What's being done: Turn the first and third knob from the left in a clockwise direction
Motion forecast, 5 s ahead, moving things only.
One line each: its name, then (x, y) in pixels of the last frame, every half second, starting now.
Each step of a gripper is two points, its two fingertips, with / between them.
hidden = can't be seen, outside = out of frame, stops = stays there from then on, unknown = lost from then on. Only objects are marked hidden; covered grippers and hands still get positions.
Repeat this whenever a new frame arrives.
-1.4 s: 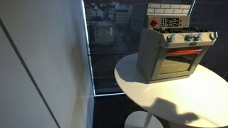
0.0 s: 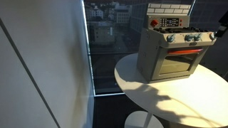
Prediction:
gripper: outside/(219, 38) (217, 40)/(199, 35) (212, 39)/(193, 33) (209, 39)/(191, 33) (200, 40)/(184, 34) (195, 41)/(179, 34) (191, 41)/(176, 34) (188, 40)/(173, 33) (185, 39)/(171, 31) (181, 38)/(167, 31) (177, 39)/(166, 32)

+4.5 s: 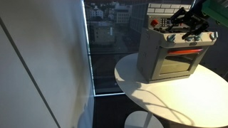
gripper: (181, 39)/(168, 31) (177, 39)/(166, 32) (177, 39)/(166, 32) (175, 39)/(167, 33) (174, 38)/(168, 34) (174, 38)/(170, 35) stops

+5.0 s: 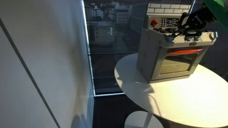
gripper: (173, 37)/(172, 35) (173, 37)/(172, 35) (173, 37)/(172, 35) (173, 37)/(172, 35) (173, 37)/(172, 35) (173, 37)/(172, 35) (174, 37)/(172, 36) (175, 37)/(173, 36) (175, 37)/(173, 36) (176, 37)/(174, 36) (187, 33)/(177, 29)

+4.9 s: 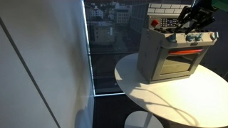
gripper: (185, 34)/(176, 31) (194, 30)/(178, 24) (194, 30)/(178, 24) (195, 30)/(179, 24) (201, 28)/(185, 21) (209, 30)/(193, 22) (211, 32)/(195, 23) (213, 32)/(197, 23) (214, 33)/(199, 23) (210, 35)/(196, 25) (206, 35)/(194, 25)

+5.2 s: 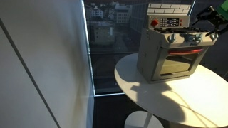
gripper: (205, 35)/(193, 25) (200, 37)/(191, 28) (200, 37)/(192, 30) (199, 38)/(195, 34) (199, 38)/(195, 34) (199, 38)/(196, 34) (199, 38)/(196, 34) (199, 38)/(197, 34) (201, 37)/(198, 29) (205, 34)/(200, 20) (209, 35)/(200, 21)

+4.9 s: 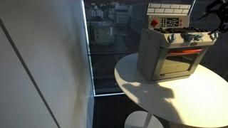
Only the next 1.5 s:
gripper: (208, 34)/(199, 21) (216, 36)/(202, 24) (227, 37)/(208, 28) outside/(215, 27)

